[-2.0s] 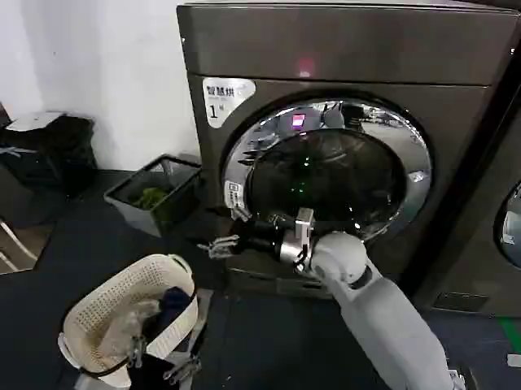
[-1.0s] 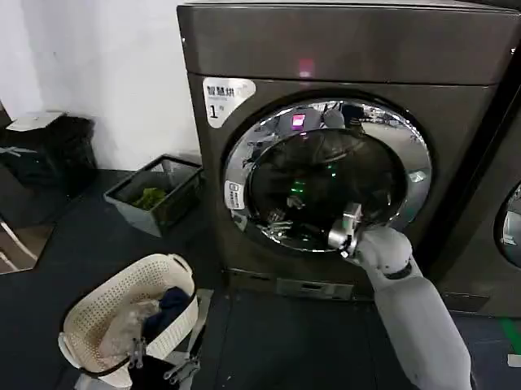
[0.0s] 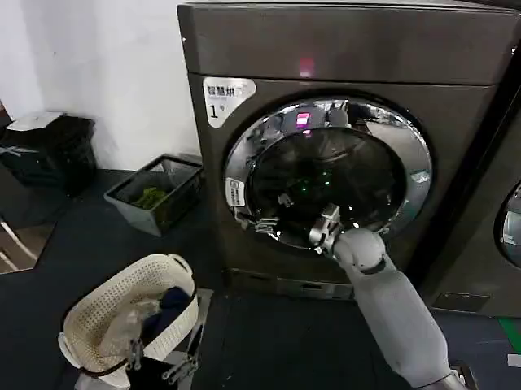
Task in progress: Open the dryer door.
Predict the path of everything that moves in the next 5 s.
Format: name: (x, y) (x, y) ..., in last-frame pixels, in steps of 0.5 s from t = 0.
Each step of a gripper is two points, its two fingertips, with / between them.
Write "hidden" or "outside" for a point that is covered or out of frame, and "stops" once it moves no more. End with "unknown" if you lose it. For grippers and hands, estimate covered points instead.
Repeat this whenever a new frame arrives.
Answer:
round chrome-rimmed dryer door: (328, 174) (328, 174) (326, 179) (326, 194) (329, 209) (337, 222) (344, 231) (350, 236) (371, 247) (427, 268) (472, 271)
robot's left gripper: (155, 325)/(193, 334) (157, 323)/(195, 333) (156, 321)/(192, 331) (137, 297)/(170, 303) (148, 268)/(174, 277) (169, 248)/(190, 262) (208, 257)/(226, 274) (259, 250)/(275, 270) (310, 261)/(324, 286) (346, 277)/(360, 308) (391, 281)/(408, 316)
robot's right gripper: (221, 213)/(238, 194) (211, 210)/(227, 190) (210, 243)/(221, 219) (225, 286)/(227, 254) (253, 324)/(248, 286) (279, 352)/(270, 308) (312, 348)/(304, 302) (364, 299)/(367, 262) (455, 260)/(477, 234) outside outside

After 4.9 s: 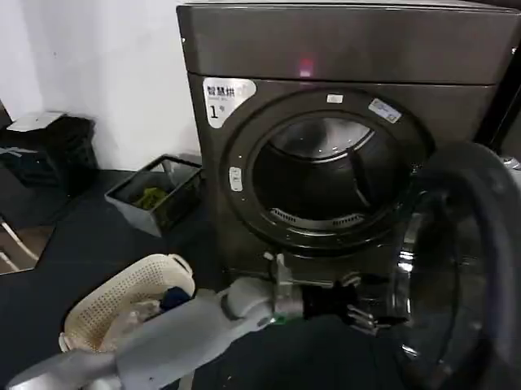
round chrome-rimmed dryer door: (466, 272) (493, 265) (504, 256) (507, 248) (507, 245) (507, 243) stops
robot's left gripper: (381, 282)/(397, 316) (435, 286)/(454, 323) (479, 280)/(504, 318) (462, 256)/(488, 290) (442, 231)/(467, 260) (481, 236)/(512, 273) (436, 237)/(466, 274) (356, 245)/(375, 281) (260, 247)/(275, 277) (188, 277)/(199, 308) (129, 289)/(133, 322)

